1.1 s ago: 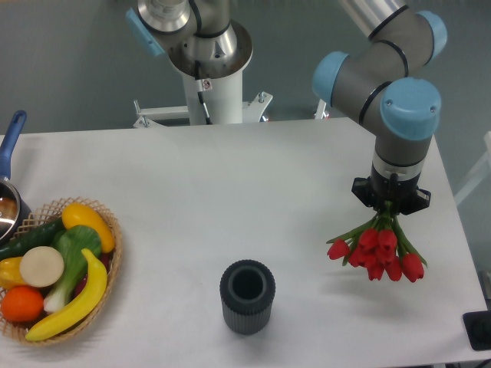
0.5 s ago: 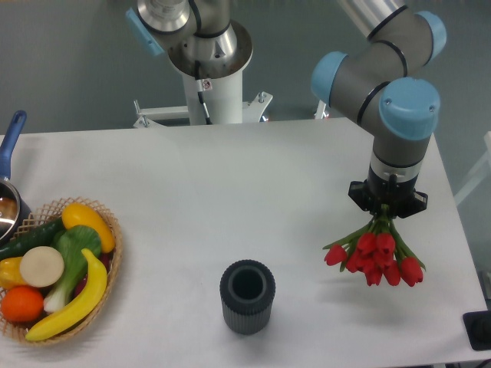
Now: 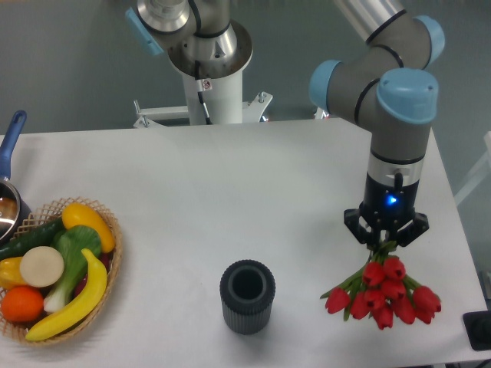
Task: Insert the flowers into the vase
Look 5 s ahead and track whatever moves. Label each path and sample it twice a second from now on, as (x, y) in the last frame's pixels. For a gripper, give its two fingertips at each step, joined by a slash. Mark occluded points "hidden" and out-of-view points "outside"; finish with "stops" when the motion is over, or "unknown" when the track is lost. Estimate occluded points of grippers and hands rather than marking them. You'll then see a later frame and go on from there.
red tulip bouquet: (381, 288) (369, 307) (348, 303) (288, 289) (258, 291) (237, 291) (227, 292) (217, 292) (230, 281) stops
gripper: (384, 259)/(384, 259) (363, 285)/(363, 285) (353, 287)/(347, 285) (283, 278)/(277, 275) (262, 285)/(254, 281) (243, 286)/(235, 281) (229, 287)/(220, 280) (231, 290)/(217, 277) (264, 290)/(227, 261) (295, 272)/(251, 243) (366, 242)/(317, 221)

